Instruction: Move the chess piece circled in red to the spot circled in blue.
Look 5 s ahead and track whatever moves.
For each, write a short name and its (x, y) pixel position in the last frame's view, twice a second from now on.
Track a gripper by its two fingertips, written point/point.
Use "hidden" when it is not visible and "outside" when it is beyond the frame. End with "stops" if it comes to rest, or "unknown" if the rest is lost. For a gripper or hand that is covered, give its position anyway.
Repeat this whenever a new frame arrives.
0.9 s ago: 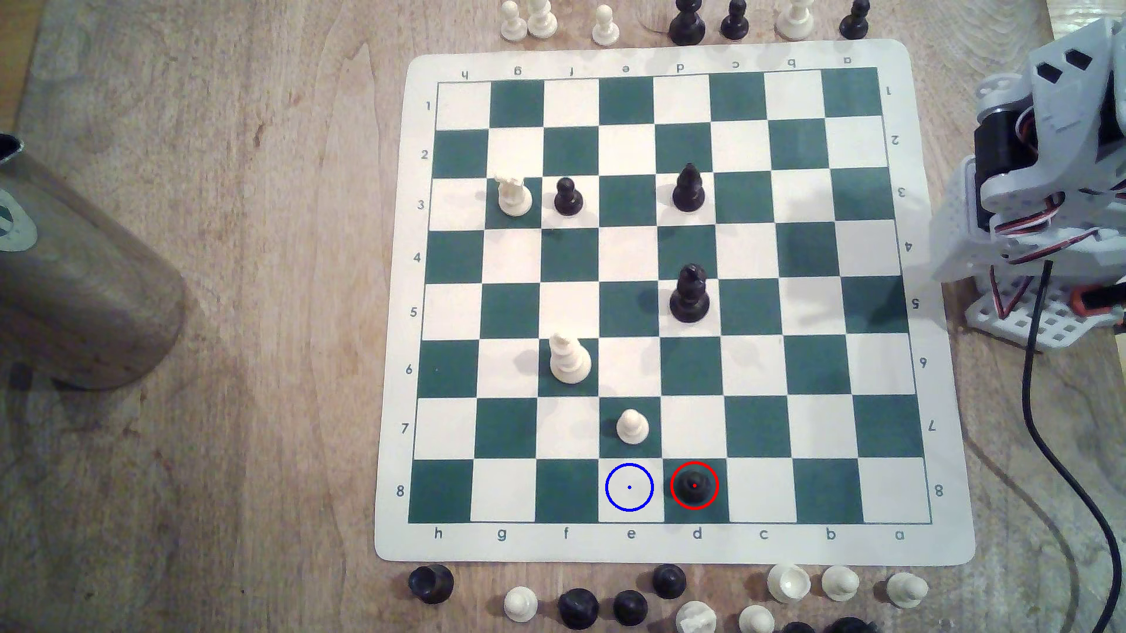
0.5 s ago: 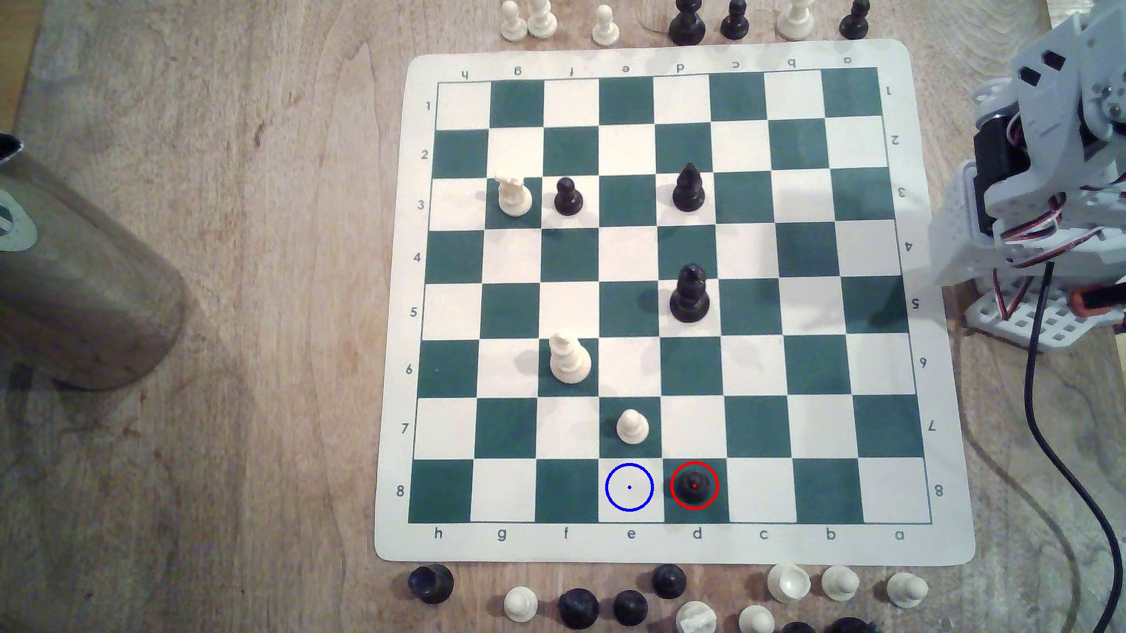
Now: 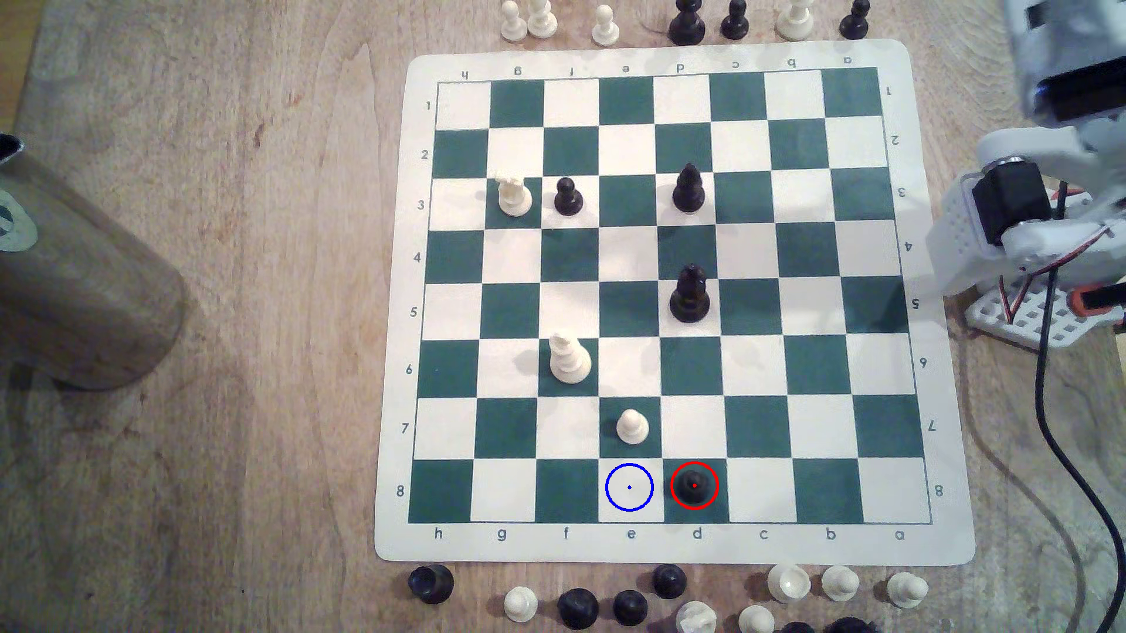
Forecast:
black pawn: (695, 485) (695, 485) (695, 485) (695, 485) (695, 485) hidden (695, 485) (695, 485) (693, 487) (693, 482) (667, 488)
gripper: outside (801, 147)/(801, 147) (781, 317)/(811, 356) (734, 399)/(764, 436) (723, 425)/(749, 456) (716, 456)/(740, 483) (688, 478)/(708, 505) (679, 486)/(697, 511) (683, 483)/(691, 494) (691, 481)/(698, 490) (651, 500)/(657, 511)

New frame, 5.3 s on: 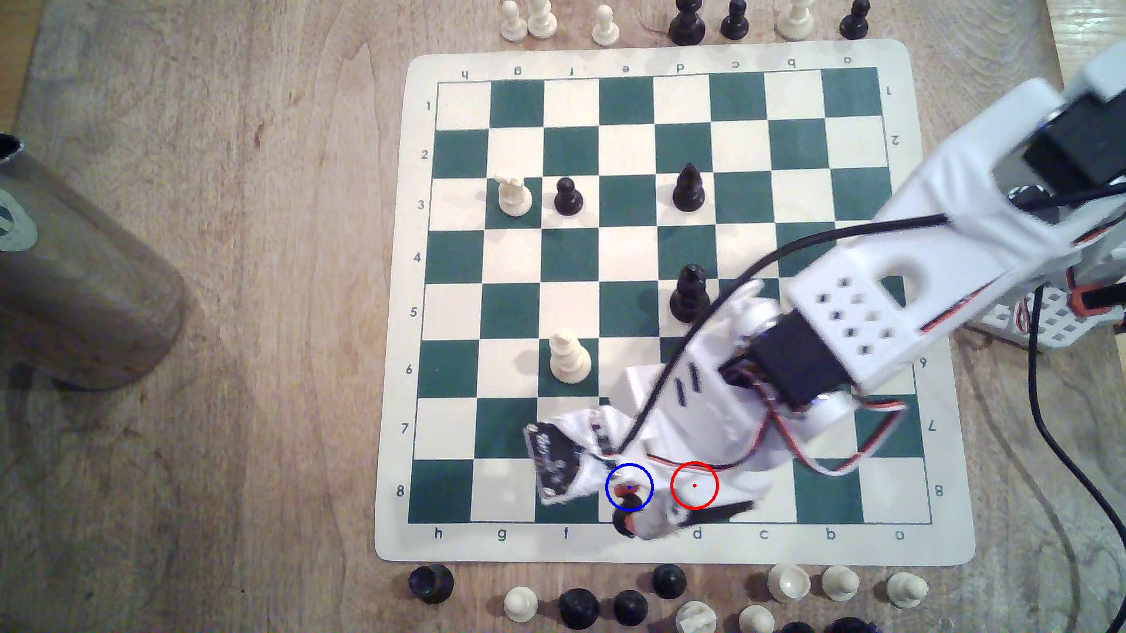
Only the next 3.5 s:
gripper: (621, 510)/(626, 520) (611, 490)/(616, 500) (608, 481)/(613, 490) (618, 490)/(623, 500) (619, 490)/(626, 502) (631, 483)/(654, 522) (682, 456)/(713, 504) (772, 391)/(805, 437)

